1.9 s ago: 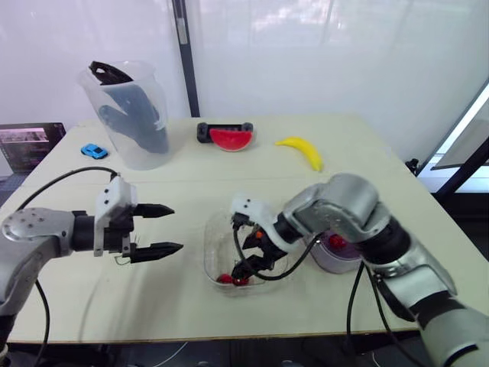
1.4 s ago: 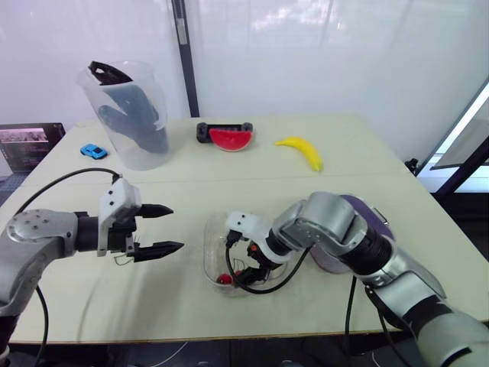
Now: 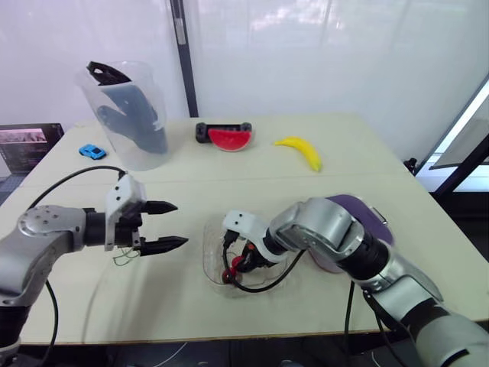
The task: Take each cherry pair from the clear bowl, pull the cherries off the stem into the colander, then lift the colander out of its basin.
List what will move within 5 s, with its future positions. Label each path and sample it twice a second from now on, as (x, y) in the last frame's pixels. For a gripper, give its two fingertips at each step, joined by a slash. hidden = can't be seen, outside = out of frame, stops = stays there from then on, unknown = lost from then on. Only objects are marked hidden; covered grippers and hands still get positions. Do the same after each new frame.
red cherry: (238, 264) (245, 216) (252, 168) (247, 147) (246, 131) (244, 126) (240, 129) (236, 132) (246, 173) (250, 184) (254, 191)
red cherry: (228, 276) (234, 228) (240, 181) (234, 161) (230, 144) (227, 138) (223, 142) (220, 145) (226, 181) (230, 192) (232, 196)
green cherry stem: (231, 258) (235, 208) (239, 158) (236, 138) (237, 117) (236, 108) (233, 110) (230, 114) (243, 156) (248, 167) (251, 173)
left gripper: (178, 208)/(189, 239) (189, 174)/(199, 196) (201, 141)/(210, 152) (218, 123)/(224, 127) (228, 102)/(231, 104) (232, 91)/(234, 93) (237, 90)/(239, 91) (236, 93)/(238, 94) (257, 135)/(258, 138) (264, 148)/(265, 150) (268, 153)/(269, 155)
right gripper: (240, 258)/(236, 269) (247, 209)/(243, 222) (254, 160)/(249, 175) (251, 139)/(244, 156) (251, 124)/(241, 139) (250, 119)/(239, 133) (245, 122)/(235, 138) (252, 125)/(233, 161) (258, 154)/(248, 184) (249, 169)/(242, 189) (246, 180)/(241, 195)

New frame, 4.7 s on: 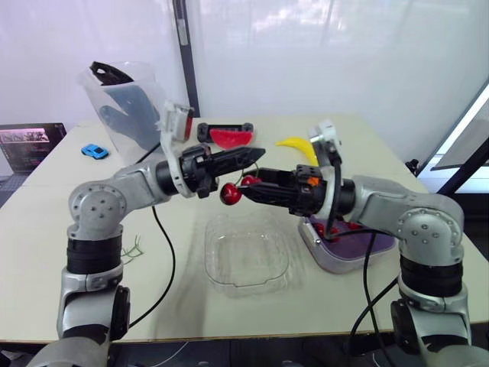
red cherry: (251, 185) (256, 196) (281, 200) (337, 195) (352, 224) (359, 236) (360, 236) hidden hidden hidden hidden
red cherry: (231, 193) (234, 197) (235, 198) (233, 193) (228, 205) (228, 205) (232, 198) (234, 194) (237, 195) (248, 234) (282, 239)
green cherry stem: (249, 168) (251, 175) (251, 177) (245, 171) (240, 185) (240, 185) (244, 176) (245, 174) (248, 174) (248, 177) (230, 188)
left gripper: (264, 149)/(266, 151) (270, 155)/(272, 158) (271, 156)/(273, 158) (265, 148)/(267, 150) (259, 165)/(261, 167) (259, 164)/(260, 167) (262, 153)/(264, 155) (264, 149)/(266, 151) (266, 151)/(267, 154) (269, 150)/(270, 152) (251, 163)/(252, 166)
right gripper: (244, 174)/(237, 189) (248, 185)/(243, 199) (273, 191)/(269, 204) (329, 188)/(324, 199) (342, 192)/(333, 214) (305, 190)/(295, 216) (235, 183)/(225, 209) (219, 185)/(214, 200) (225, 189)/(221, 199) (236, 230)/(234, 242) (275, 220)/(270, 237)

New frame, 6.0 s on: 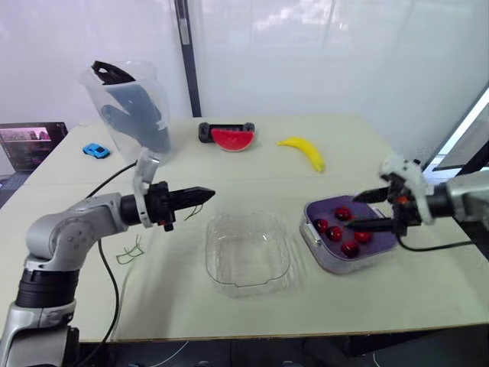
red cherry: (350, 248) (352, 245) (361, 248) (361, 248) (361, 248) (359, 247) (361, 248) hidden hidden hidden hidden
green cherry stem: (195, 209) (151, 245) (127, 275) (126, 277) (126, 277) (124, 277) (125, 276) (123, 276) (120, 278) stops
red cherry: (334, 234) (332, 232) (339, 236) (339, 236) (339, 236) (337, 234) (339, 234) hidden hidden (335, 229) (328, 216)
left gripper: (214, 190)/(215, 193) (169, 225)/(170, 227) (139, 252)/(141, 255) (131, 188)/(147, 203) (229, 184)/(228, 222) (217, 186)/(221, 217) (210, 186)/(220, 216) (204, 183)/(217, 213) (203, 184)/(215, 214) (207, 185)/(219, 216) (213, 182)/(224, 213)
right gripper: (352, 200)/(343, 225) (318, 168)/(324, 198) (309, 190)/(315, 222) (319, 188)/(322, 217) (403, 232)/(381, 256) (405, 223)/(382, 250) (336, 221)/(319, 243) (317, 229)/(306, 243) (325, 231)/(317, 242) (332, 240)/(325, 251) (336, 243)/(327, 253)

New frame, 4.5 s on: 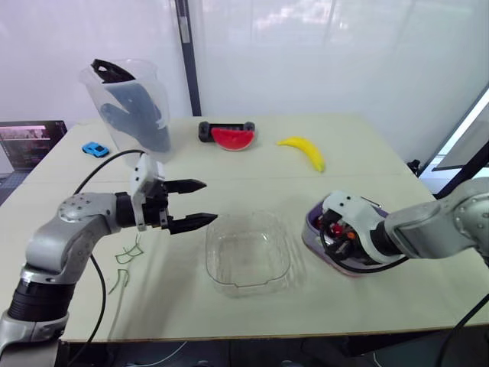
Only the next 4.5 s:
red cherry: hidden hidden hidden (366, 208) (372, 210) (361, 200) (299, 170) (286, 171) (285, 181) (284, 190)
red cherry: hidden hidden hidden (347, 209) (353, 211) (341, 201) (275, 171) (261, 172) (260, 182) (260, 191)
purple colander: (350, 229) (351, 227) (355, 217) (358, 208) (363, 210) (353, 199) (294, 166) (282, 167) (281, 177) (281, 186)
red cherry: (321, 222) (322, 222) (327, 210) (334, 201) (339, 202) (330, 192) (272, 163) (260, 164) (259, 174) (258, 183)
red cherry: (335, 229) (328, 216) (332, 201) (338, 191) (344, 193) (334, 184) (275, 161) (262, 164) (261, 173) (260, 182)
red cherry: hidden hidden hidden (357, 192) (363, 194) (352, 186) (289, 160) (275, 162) (274, 172) (273, 182)
left gripper: (207, 185)/(219, 216) (213, 182)/(224, 213) (217, 182)/(227, 212) (220, 182)/(229, 212) (219, 183)/(227, 213) (212, 185)/(222, 215) (189, 192)/(206, 220) (175, 194)/(193, 220) (162, 195)/(182, 219) (149, 196)/(170, 217)
right gripper: (332, 240)/(325, 251) (336, 243)/(327, 253) (347, 236)/(338, 246) (357, 230)/(349, 239) (361, 232)/(353, 240) (351, 219)/(344, 228) (299, 182)/(294, 192) (320, 177)/(310, 189) (358, 178)/(344, 195) (397, 180)/(378, 200)

